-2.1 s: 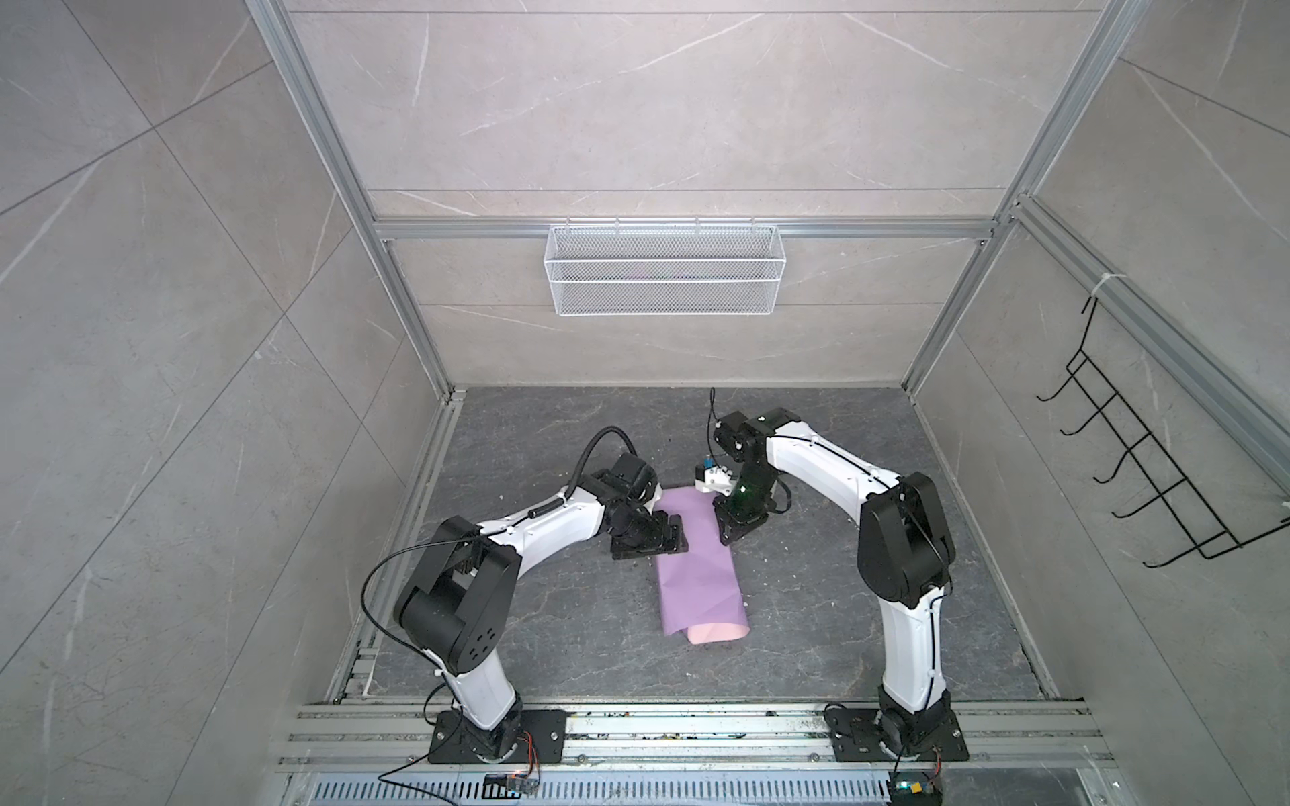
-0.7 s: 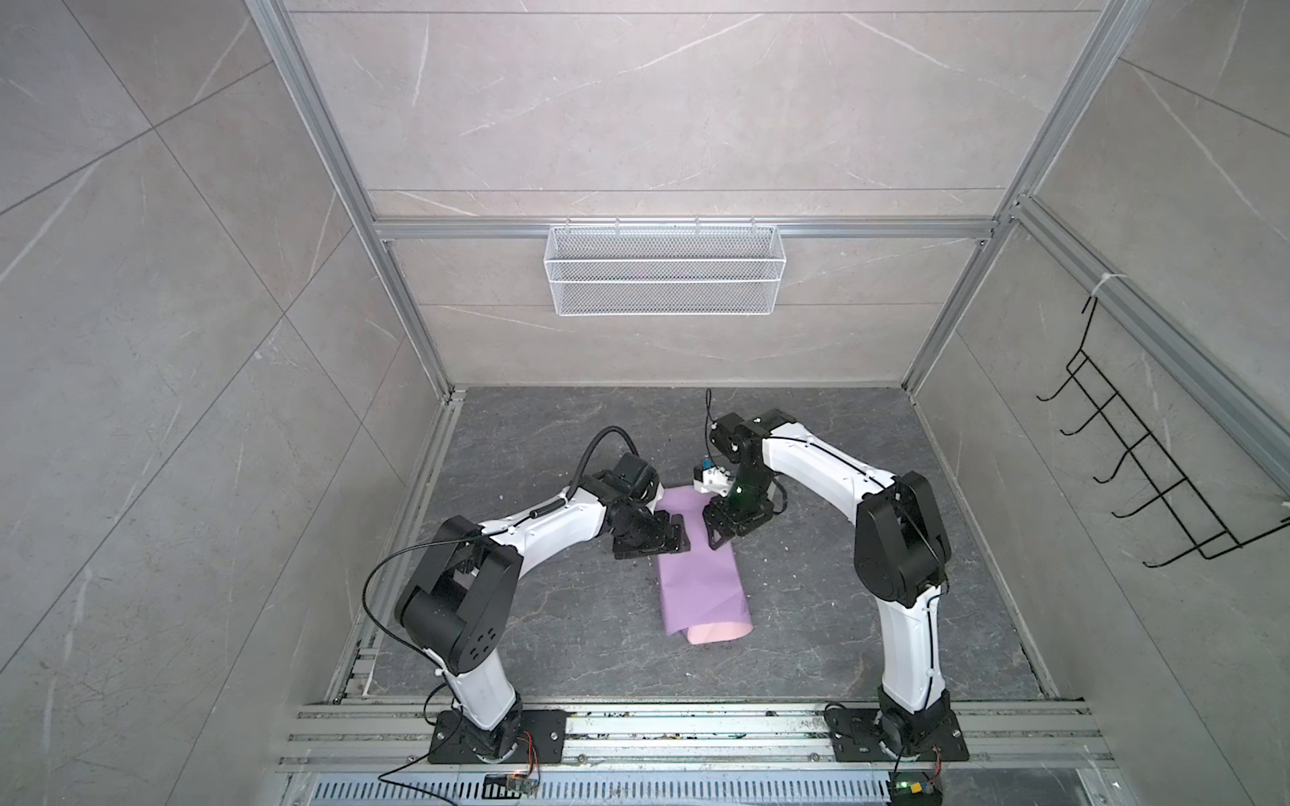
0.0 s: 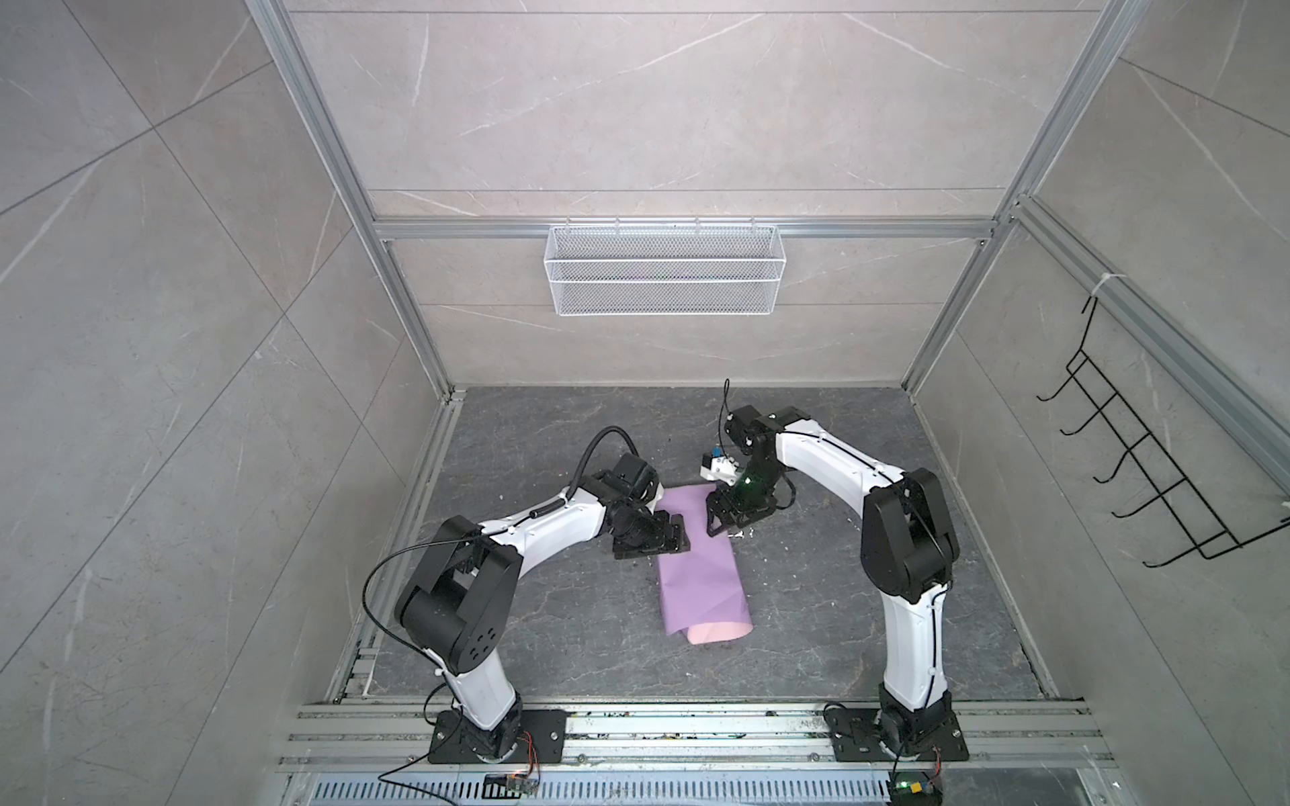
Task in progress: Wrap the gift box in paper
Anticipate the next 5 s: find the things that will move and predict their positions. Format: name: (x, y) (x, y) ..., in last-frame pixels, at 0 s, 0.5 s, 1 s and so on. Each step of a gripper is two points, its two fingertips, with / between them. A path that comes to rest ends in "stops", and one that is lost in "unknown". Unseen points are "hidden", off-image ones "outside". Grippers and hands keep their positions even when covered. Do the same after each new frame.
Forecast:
right gripper: (707, 528)/(712, 536) (727, 509)/(730, 517) (709, 539)/(713, 547) (704, 535)/(708, 543) (701, 533)/(704, 541) (699, 532)/(701, 540) (706, 526)/(707, 534) (730, 530)/(732, 538) (710, 544)/(714, 554) (700, 536)/(704, 544) (699, 536)/(703, 545)

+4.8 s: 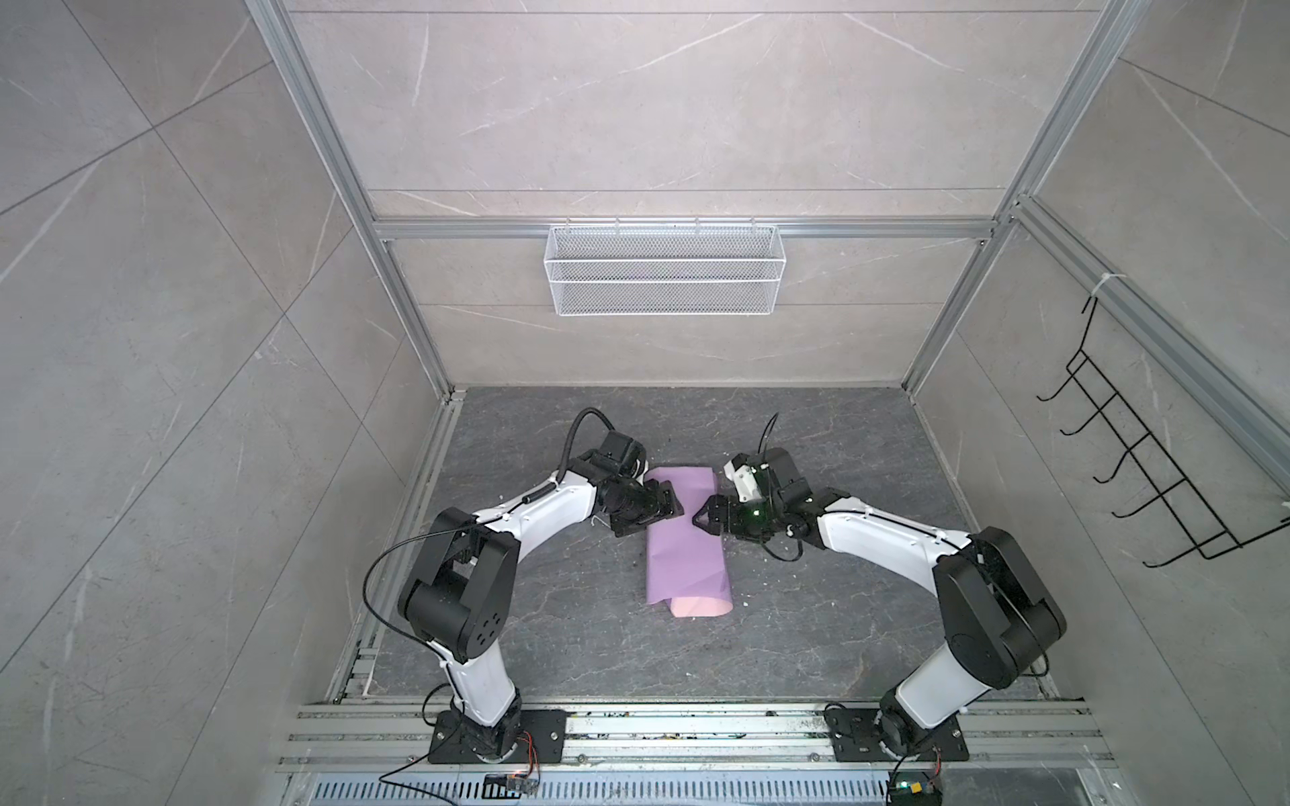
left gripper: (681, 514)/(681, 506) (671, 592)/(671, 582) (691, 516)/(691, 508) (698, 521)/(698, 513) (703, 526)/(703, 518) (702, 526)/(702, 518) (703, 526)/(703, 518) (703, 526)/(703, 518) (702, 526)/(702, 518) (700, 519)/(700, 511) (678, 553)/(678, 543)
right gripper: (691, 518)/(695, 526) (712, 564)/(716, 574) (677, 675)/(706, 707) (657, 658)/(681, 687) (639, 649)/(661, 675) (639, 665)/(667, 690) (658, 661)/(685, 687) (639, 648)/(665, 673) (631, 652)/(665, 680) (670, 629)/(709, 664) (695, 592)/(716, 615)

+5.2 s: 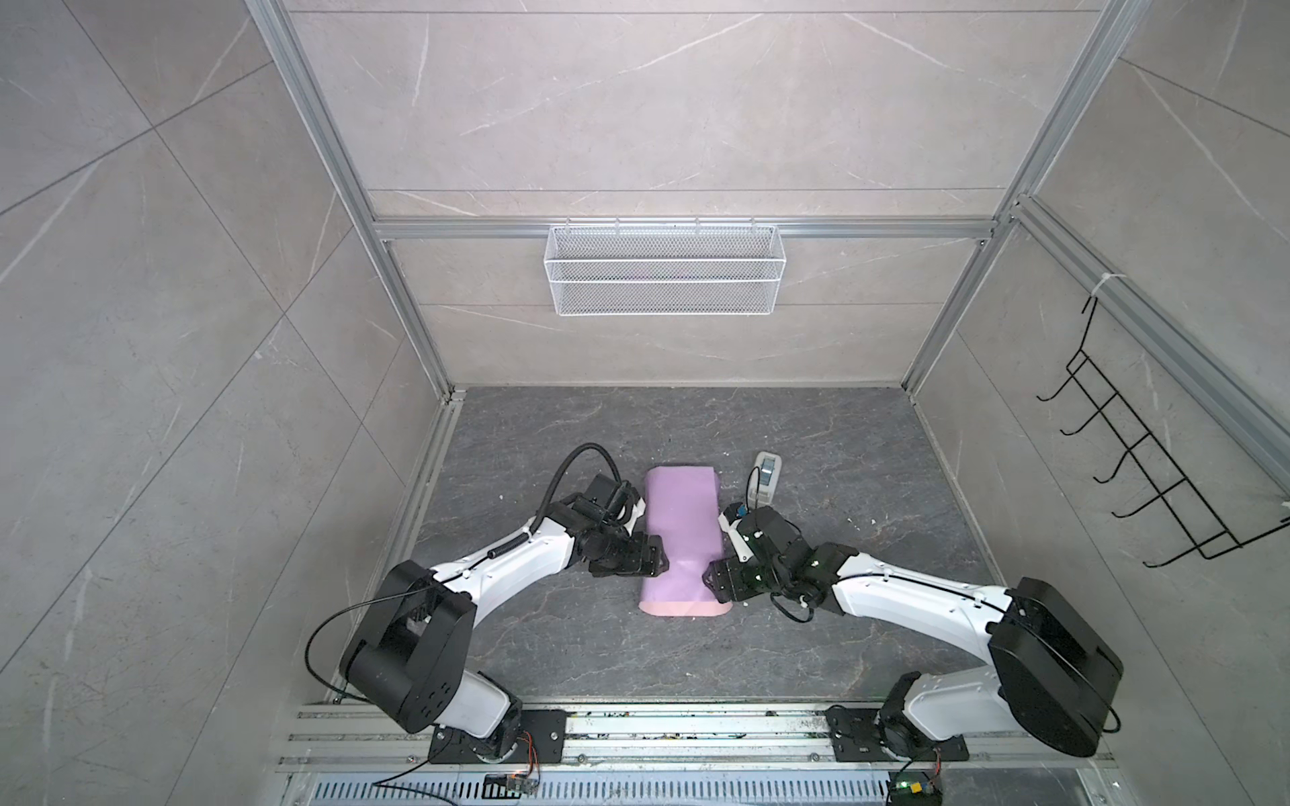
left gripper: (667, 570)/(667, 560) (657, 582)/(657, 574) (659, 588)/(659, 578) (663, 590)/(663, 580) (664, 591)/(664, 581) (665, 592)/(665, 582) (665, 594)/(665, 584) stops

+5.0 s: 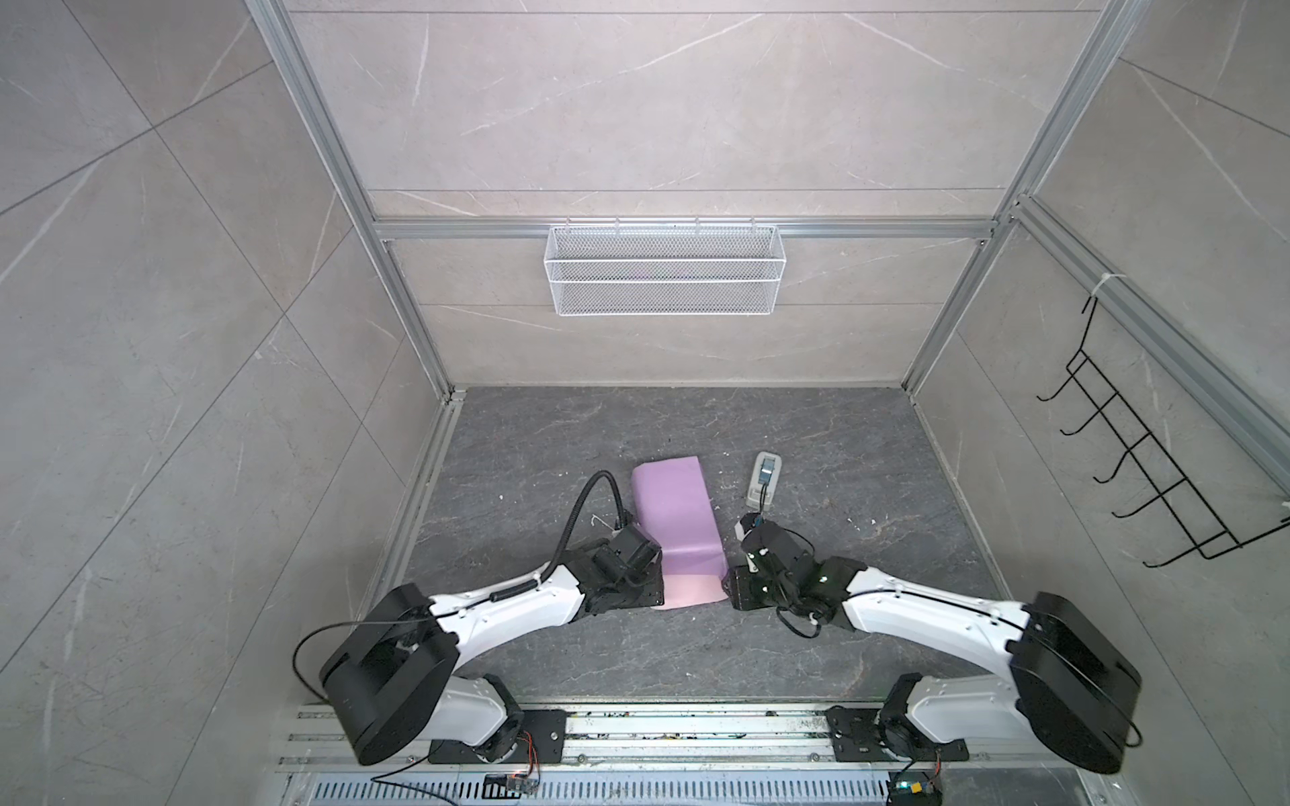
left gripper: (661, 602)/(661, 592) (680, 581)/(684, 572) (684, 572)/(688, 564) (681, 571)/(685, 563) (681, 570)/(685, 562) (681, 570)/(685, 562) (681, 570)/(685, 562) (682, 571)/(686, 563) (687, 574)/(691, 566) (695, 574)/(701, 566) (699, 574)/(705, 566)
right gripper: (724, 584)/(734, 607) (744, 556)/(755, 575) (747, 548)/(762, 567) (735, 551)/(750, 571) (726, 557)/(739, 577) (718, 561)/(731, 582) (711, 562)/(725, 585) stops

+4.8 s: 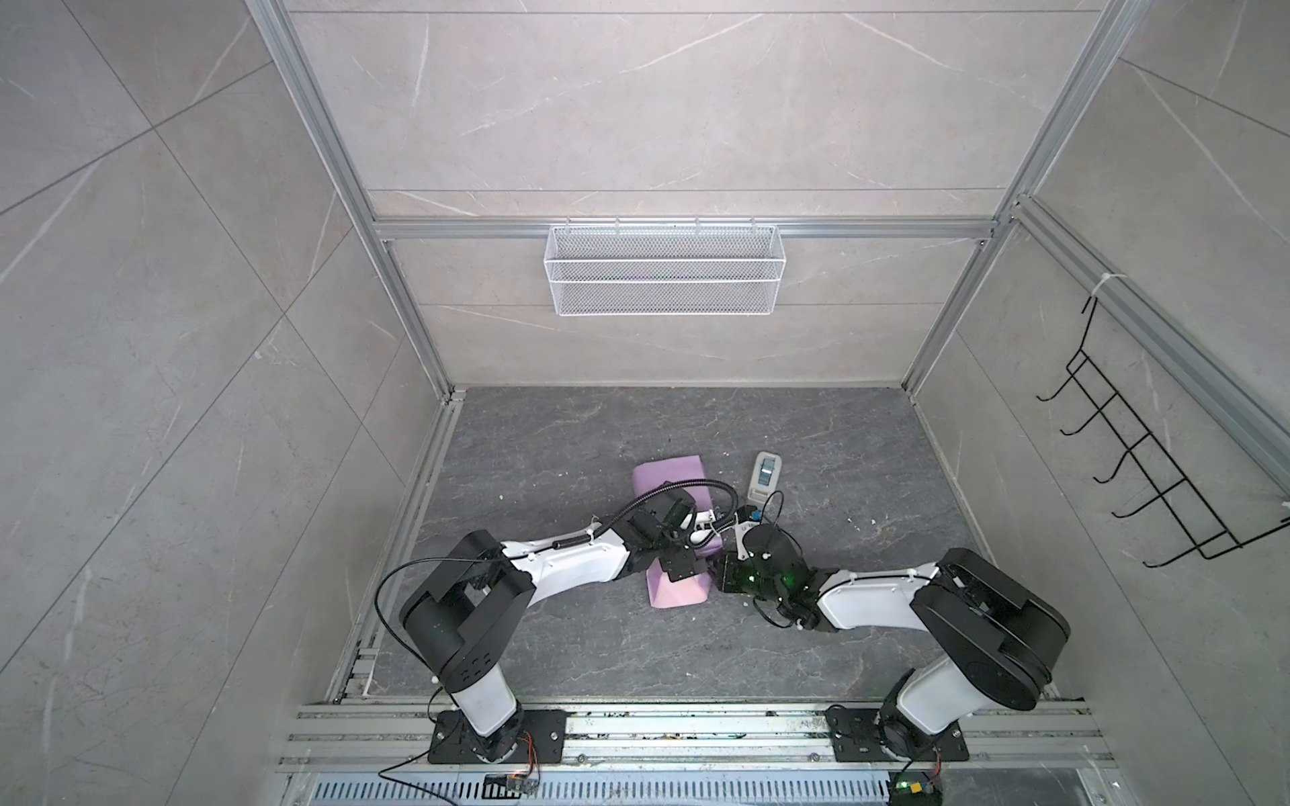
right gripper: (703, 562)/(720, 588) (706, 564)/(720, 588) (703, 564)/(718, 590) (700, 565)/(718, 592) (699, 566)/(718, 594) (699, 569)/(716, 596) (693, 575)/(711, 600) (699, 570)/(718, 594) (699, 566)/(720, 588) (691, 576)/(712, 598) (685, 594)/(703, 615)

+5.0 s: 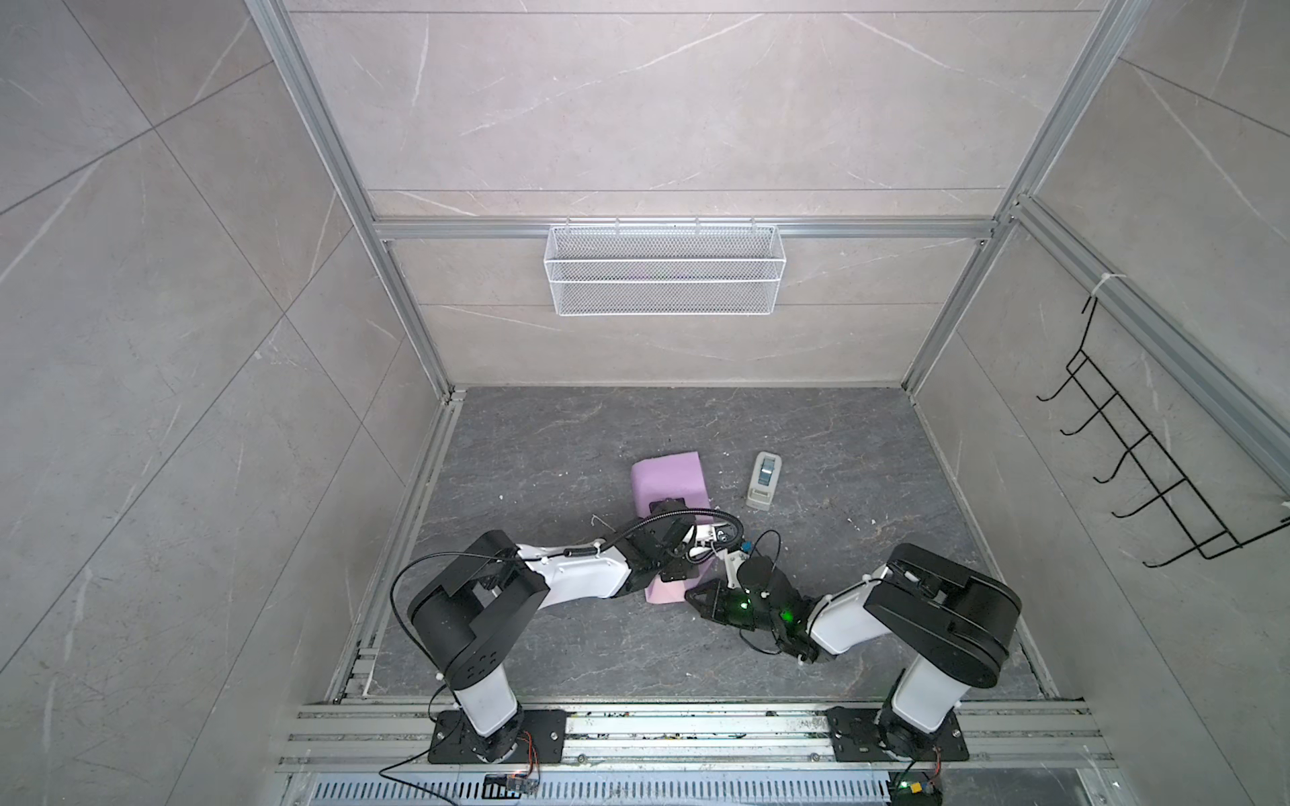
left gripper: (687, 580)/(693, 572) (691, 580)/(697, 572) (691, 556)/(697, 546) (651, 522)/(651, 510) (658, 527)/(659, 515) (660, 539)/(661, 528) (642, 577)/(643, 567) (653, 594)/(653, 584) (664, 596)/(664, 586) (673, 596)/(673, 586) (678, 597)/(678, 587)
right gripper: (685, 594)/(703, 615) (734, 558)/(754, 582) (734, 520)/(754, 542) (699, 512)/(716, 530) (717, 522)/(735, 543) (724, 531)/(742, 554) (683, 537)/(701, 556) stops

